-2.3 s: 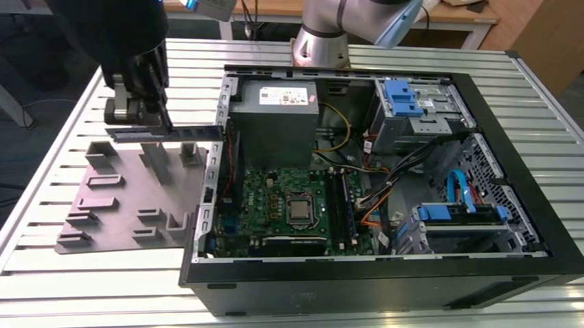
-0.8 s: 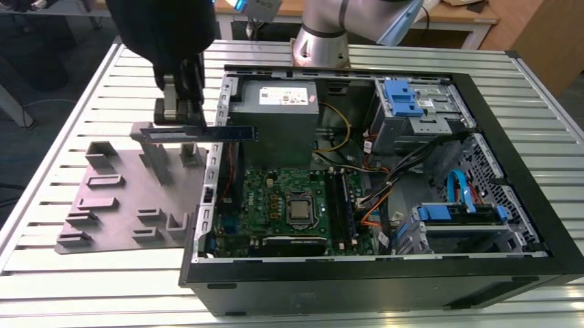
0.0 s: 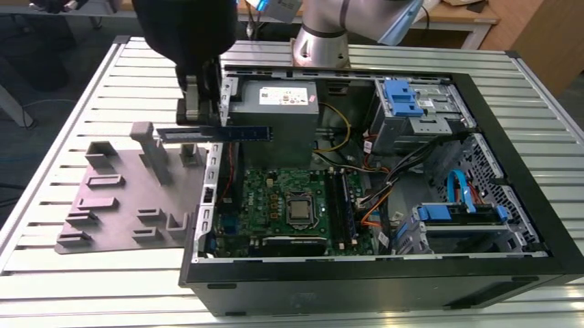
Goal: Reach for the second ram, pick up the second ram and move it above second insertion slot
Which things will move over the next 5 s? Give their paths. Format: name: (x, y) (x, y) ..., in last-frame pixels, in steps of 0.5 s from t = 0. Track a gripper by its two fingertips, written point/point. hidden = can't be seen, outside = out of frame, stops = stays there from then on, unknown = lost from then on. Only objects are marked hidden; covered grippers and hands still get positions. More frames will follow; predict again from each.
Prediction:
blue RAM stick: (215, 134) (226, 134) (237, 134) (248, 135) (259, 135) (270, 135) (281, 135) (292, 135) (302, 135) (315, 136) (327, 136)
gripper: (214, 129)/(214, 129) (226, 129)/(226, 129) (237, 129)/(237, 129) (247, 129)/(247, 129) (258, 129)/(258, 129) (269, 129)/(269, 129) (280, 129)/(280, 129) (291, 129)/(291, 129) (304, 130)/(304, 130) (317, 130)/(317, 130) (329, 130)/(329, 130)

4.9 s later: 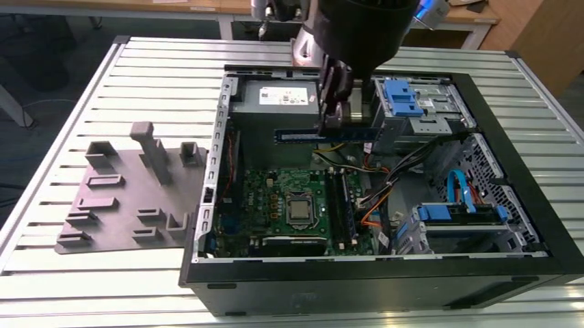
blue RAM stick: (327, 136) (331, 138) (333, 142) (332, 147) (331, 151) (329, 155) (328, 158) (328, 162) (328, 166) (328, 169) (328, 171)
gripper: (327, 130)/(327, 130) (333, 131)/(333, 131) (332, 136)/(332, 136) (331, 141)/(331, 141) (330, 146)/(330, 146) (329, 150)/(329, 150) (328, 155)/(328, 155) (327, 159)/(327, 159) (327, 162)/(327, 162) (326, 165)/(326, 165) (326, 168)/(326, 168)

